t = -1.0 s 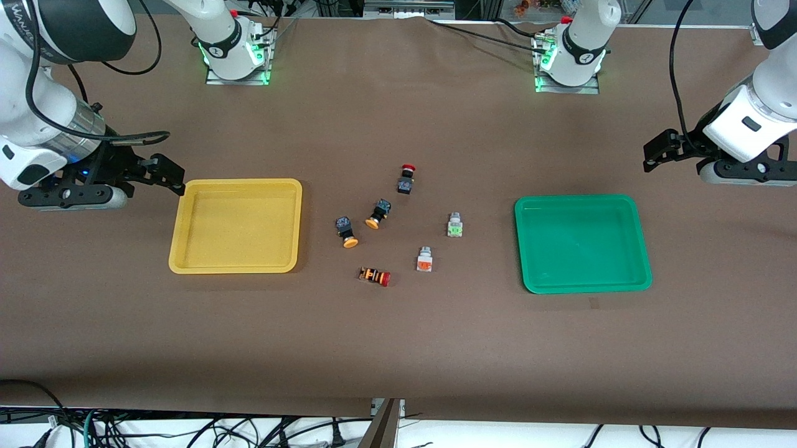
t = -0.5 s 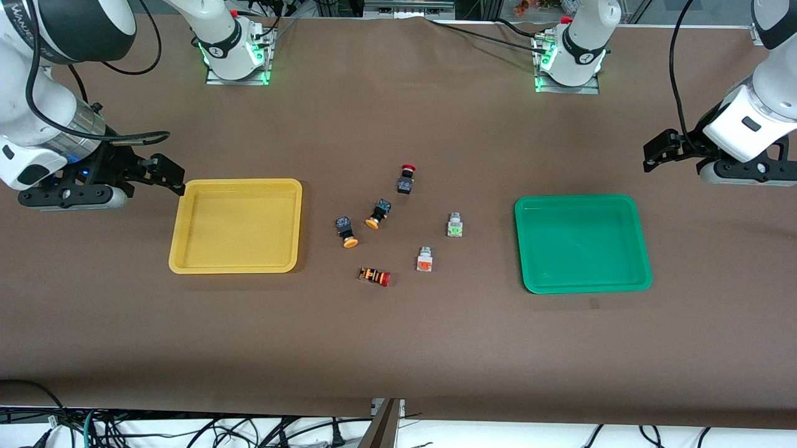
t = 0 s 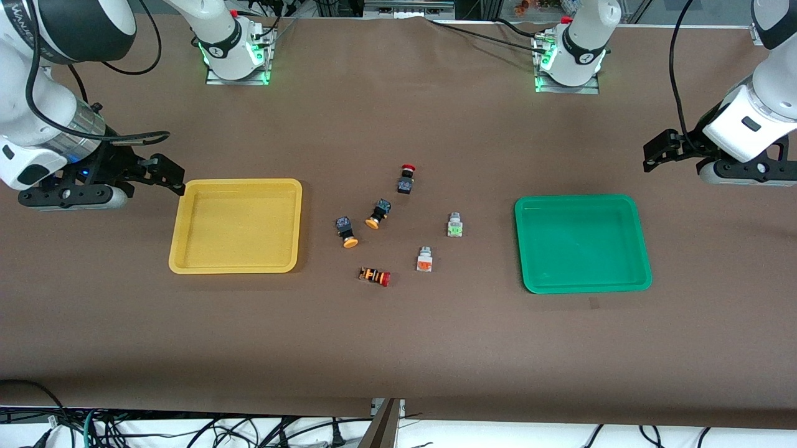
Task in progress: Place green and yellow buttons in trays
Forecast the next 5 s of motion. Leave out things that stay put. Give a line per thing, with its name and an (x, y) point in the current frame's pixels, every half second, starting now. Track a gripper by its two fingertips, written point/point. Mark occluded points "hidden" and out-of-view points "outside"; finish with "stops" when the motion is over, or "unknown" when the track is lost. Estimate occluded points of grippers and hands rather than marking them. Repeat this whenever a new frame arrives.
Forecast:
white button with green end: (455, 224) (455, 224) (455, 224) (455, 224) (455, 224) hidden hidden hidden (563, 221) hidden hidden
robot's left gripper: (646, 167)/(695, 169) (642, 166)/(691, 169) (610, 167)/(656, 171) (543, 221)/(582, 227) (465, 235)/(499, 238) (436, 229)/(468, 229) (450, 228)/(464, 228) (505, 226)/(520, 224) (556, 226)/(571, 226) (534, 233)/(569, 235) (465, 244)/(501, 254)
robot's right gripper: (135, 194)/(181, 192) (154, 197)/(201, 192) (202, 216)/(245, 209) (251, 226)/(290, 217) (299, 234)/(333, 225) (334, 227)/(367, 221) (331, 229)/(362, 224) (337, 229)/(354, 226) (312, 239)/(326, 236) (227, 239)/(241, 235) (223, 231)/(243, 226)

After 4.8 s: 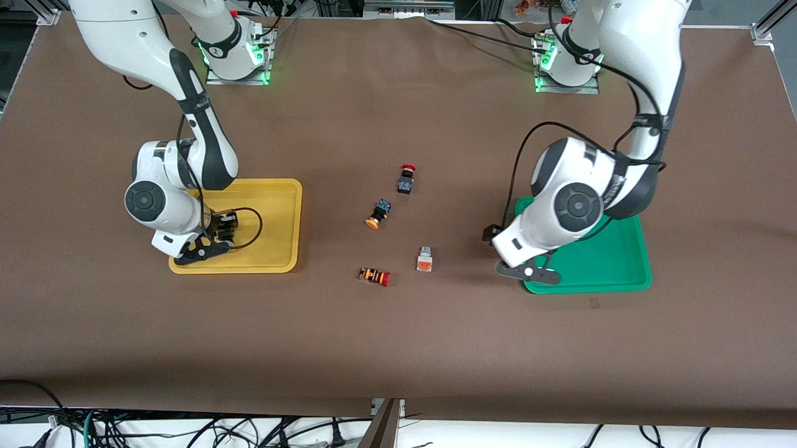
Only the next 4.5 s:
yellow button with black body: (379, 214) (379, 214) (379, 214) (379, 214) (379, 214) (375, 213) (366, 212) (281, 218) (261, 225) (260, 225)
white button with orange end: (425, 259) hidden hidden hidden hidden hidden hidden (605, 258) stops
robot's left gripper: (491, 242)/(527, 249) (414, 254)/(447, 260) (413, 259)/(440, 262) (419, 260)/(434, 262) (468, 258)/(484, 259) (589, 257)/(606, 259) (602, 258)/(617, 261) (594, 253)/(629, 261) (650, 202)/(699, 210) (680, 164)/(732, 167)
robot's right gripper: (216, 233)/(232, 229) (266, 226)/(291, 224) (327, 218)/(349, 225) (350, 218)/(370, 229) (360, 210)/(380, 222) (367, 210)/(384, 220) (360, 215)/(371, 219) (279, 226)/(291, 225) (252, 226)/(275, 222) (239, 225)/(274, 220)

